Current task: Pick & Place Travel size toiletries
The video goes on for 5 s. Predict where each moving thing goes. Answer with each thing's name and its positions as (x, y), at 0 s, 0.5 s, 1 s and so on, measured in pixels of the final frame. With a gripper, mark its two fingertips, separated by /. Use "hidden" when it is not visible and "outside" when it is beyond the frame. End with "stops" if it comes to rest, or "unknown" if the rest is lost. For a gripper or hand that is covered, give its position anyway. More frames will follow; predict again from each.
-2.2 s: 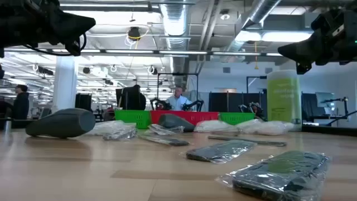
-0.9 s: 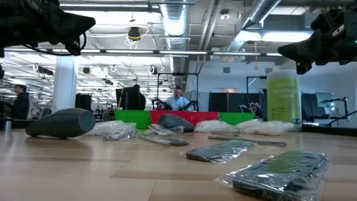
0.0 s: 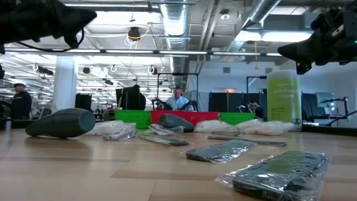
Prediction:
robot's left gripper: (97, 13)/(97, 13) outside outside outside outside outside outside outside outside outside outside
robot's right gripper: (277, 51)/(277, 51) (276, 45)/(276, 45) (290, 0)/(290, 0) outside outside outside outside (268, 4)/(268, 4) (299, 36)/(299, 36) (276, 86)/(276, 86) (263, 113)/(266, 113)

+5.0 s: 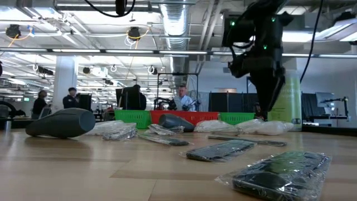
white toiletry packet in clear plastic: (268, 128) (267, 127) (260, 112) (251, 94) (208, 27) hidden hidden hidden hidden hidden hidden
robot's left gripper: outside outside outside outside (173, 14)/(172, 12) (164, 1)/outside outside outside outside outside outside
robot's right gripper: (263, 113)/(266, 113) (268, 133)/(271, 132) (277, 133)/(277, 133) (270, 79)/(270, 79) (221, 5)/(221, 5) outside outside outside outside outside outside

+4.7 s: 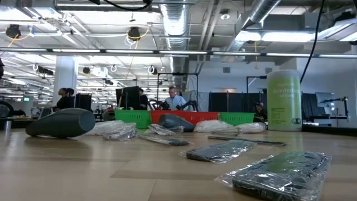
robot's left gripper: outside outside outside outside outside outside outside outside outside (159, 2)/outside outside
robot's right gripper: outside outside outside outside outside outside (211, 9)/(211, 9) (227, 67)/(227, 67) (236, 72)/(237, 72) (210, 1)/(210, 2) outside

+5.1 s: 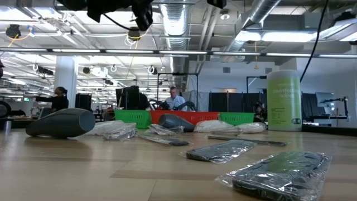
robot's left gripper: outside outside outside outside outside (164, 15)/(164, 15) (150, 79)/(150, 79) (142, 90)/(142, 90) (141, 103)/(141, 103) (139, 94)/(140, 96) (149, 43)/(153, 40)

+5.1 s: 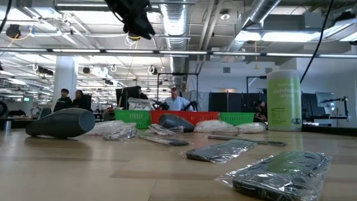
dark gray bottle: (60, 123) (60, 123) (60, 123) (60, 123) (59, 123) (56, 123) (67, 101) (92, 57) hidden hidden hidden
robot's left gripper: (152, 38)/(155, 34) (158, 37)/(160, 28) (80, 74)/(71, 61) (68, 97)/(51, 90) (69, 126)/(44, 122) (73, 141)/(48, 139) (75, 125)/(59, 117) (118, 63)/(114, 44) outside outside outside
robot's right gripper: outside outside outside outside/(191, 7) outside/(188, 1) outside outside outside outside outside outside

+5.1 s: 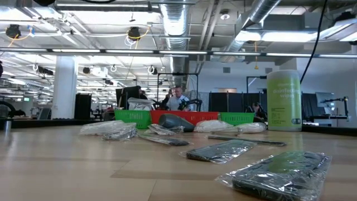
robot's left gripper: outside outside outside (176, 38)/(180, 27) (178, 99)/(185, 94) (167, 111)/(175, 108) (167, 115)/(175, 114) (167, 117)/(177, 115) (172, 83)/(183, 80) (173, 69)/(183, 63) (165, 75)/(174, 63)
robot's right gripper: outside outside outside outside outside/(227, 7) outside/(227, 12) outside/(226, 15) outside/(226, 15) outside/(225, 18) outside/(225, 19) outside/(228, 14)

